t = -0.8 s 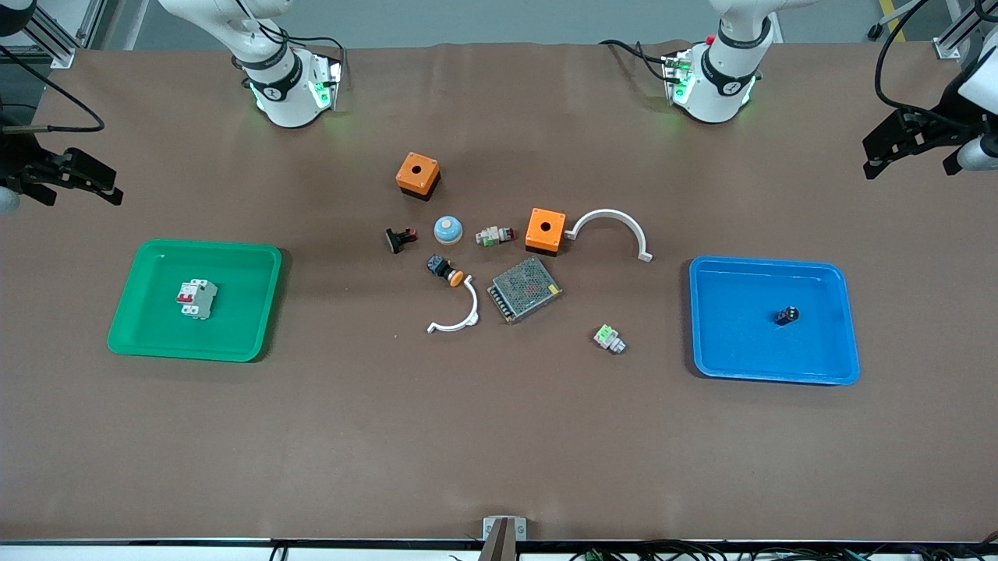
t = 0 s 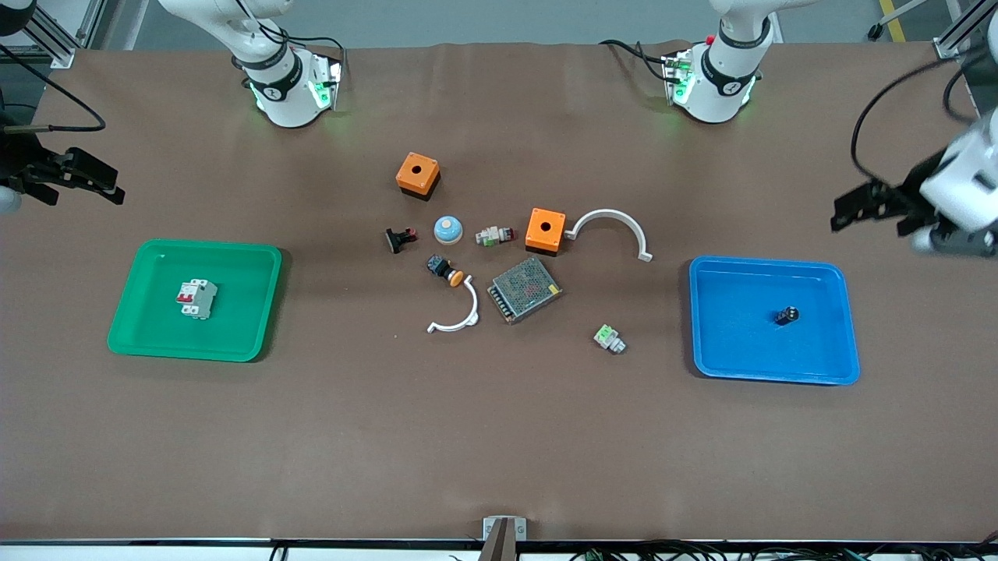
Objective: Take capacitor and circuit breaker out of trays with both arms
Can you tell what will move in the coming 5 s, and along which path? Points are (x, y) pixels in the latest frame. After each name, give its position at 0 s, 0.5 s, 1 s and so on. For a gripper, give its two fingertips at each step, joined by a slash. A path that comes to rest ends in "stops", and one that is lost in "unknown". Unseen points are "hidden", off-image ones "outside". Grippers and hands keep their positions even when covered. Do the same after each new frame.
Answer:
white circuit breaker with red switch: (197, 298) (197, 298) (197, 298) (197, 298) (197, 298) (197, 298) (197, 298) (216, 299) (287, 303) (370, 299) (405, 301)
small black capacitor: (786, 315) (786, 315) (786, 315) (786, 315) (786, 315) (772, 310) (752, 304) (708, 292) (614, 270) (588, 273) (601, 283)
robot's left gripper: (836, 225)/(897, 229) (824, 282)/(874, 282) (801, 313)/(845, 312) (788, 320)/(827, 318) (774, 320)/(805, 319) (776, 318)/(794, 318) (775, 319)/(790, 319) (702, 293)/(718, 290) (617, 269)/(631, 263) (592, 269)/(606, 264) (603, 283)/(621, 276)
robot's right gripper: (59, 200)/(120, 199) (56, 199)/(118, 198) (55, 203)/(115, 203) (63, 256)/(119, 259) (114, 305)/(157, 312) (162, 300)/(201, 305) (184, 298)/(206, 300) (193, 298)/(209, 298) (284, 303)/(302, 302) (369, 294)/(386, 294) (399, 297)/(415, 299)

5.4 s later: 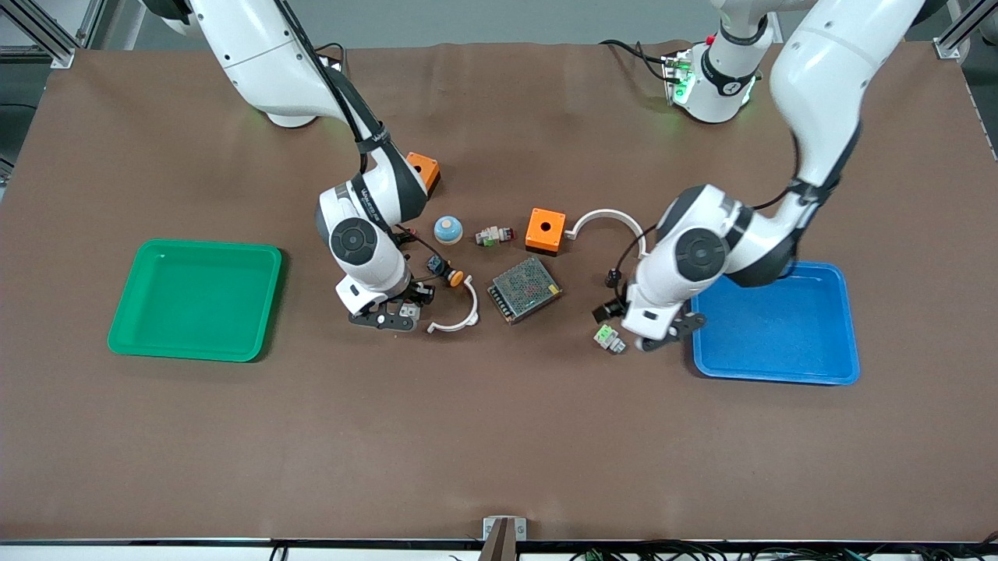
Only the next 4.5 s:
robot's left gripper: (604, 316)/(641, 298) (686, 329)/(731, 307) (800, 262)/(866, 250) (860, 188)/(930, 179) (860, 164)/(930, 155) (851, 163)/(919, 156) stops
robot's right gripper: (402, 300)/(419, 302) (368, 309)/(409, 317) (265, 318)/(313, 323) (138, 286)/(192, 287) (68, 269)/(125, 274) (81, 264)/(137, 267) (75, 224)/(133, 224) (51, 199)/(112, 199) stops

